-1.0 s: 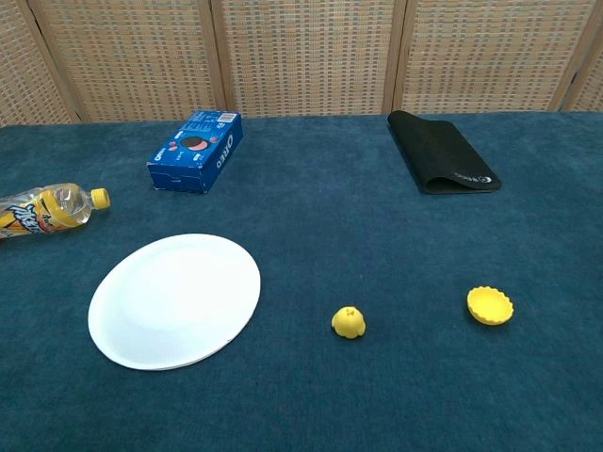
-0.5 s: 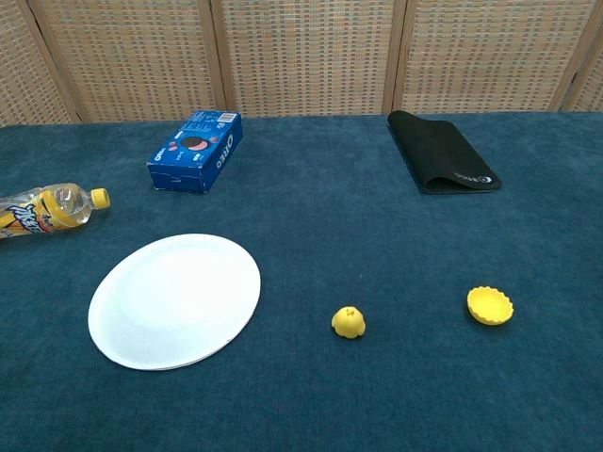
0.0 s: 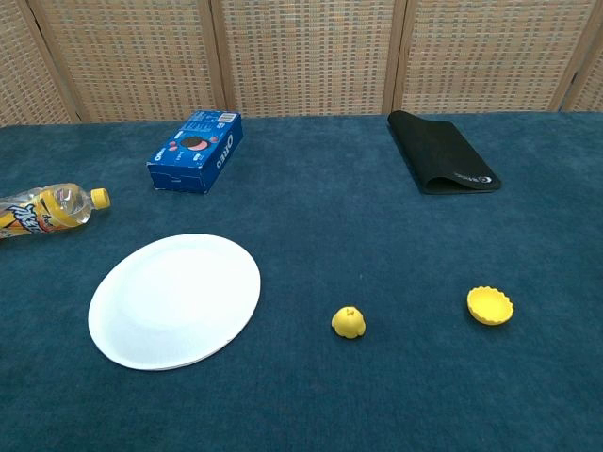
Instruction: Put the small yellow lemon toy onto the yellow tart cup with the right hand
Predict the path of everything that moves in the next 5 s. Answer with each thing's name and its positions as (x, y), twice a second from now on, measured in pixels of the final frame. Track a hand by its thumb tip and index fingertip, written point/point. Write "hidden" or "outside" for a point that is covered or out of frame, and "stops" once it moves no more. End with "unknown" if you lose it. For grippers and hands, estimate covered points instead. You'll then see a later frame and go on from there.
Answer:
small yellow lemon toy: (349, 322) (349, 322) (349, 322) (349, 322) (349, 322) (349, 322) (349, 322) (350, 324) (367, 314) (402, 275) (462, 279)
right robot hand: outside outside (482, 297)/(444, 222) (430, 308)/(399, 246) (378, 321)/(355, 274) (356, 330)/(336, 288) (350, 337)/(330, 293) (355, 343)/(338, 304) (370, 333)/(358, 299) (406, 293)/(393, 260) (465, 297)/(452, 265)

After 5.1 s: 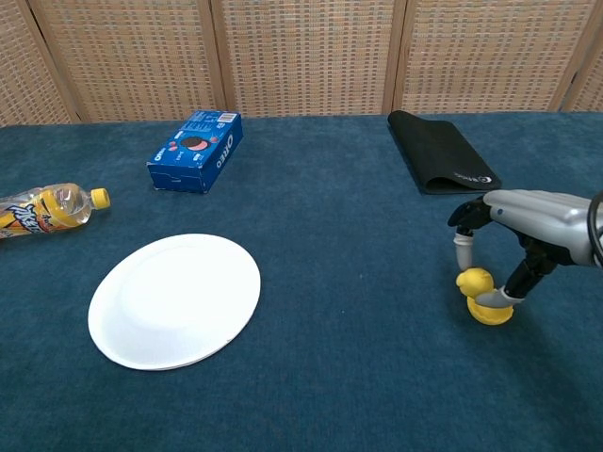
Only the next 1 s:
small yellow lemon toy: (475, 282) (481, 300) (487, 301)
right robot hand: (478, 299)/(465, 268) (485, 315)/(473, 283) (495, 308)/(471, 264)

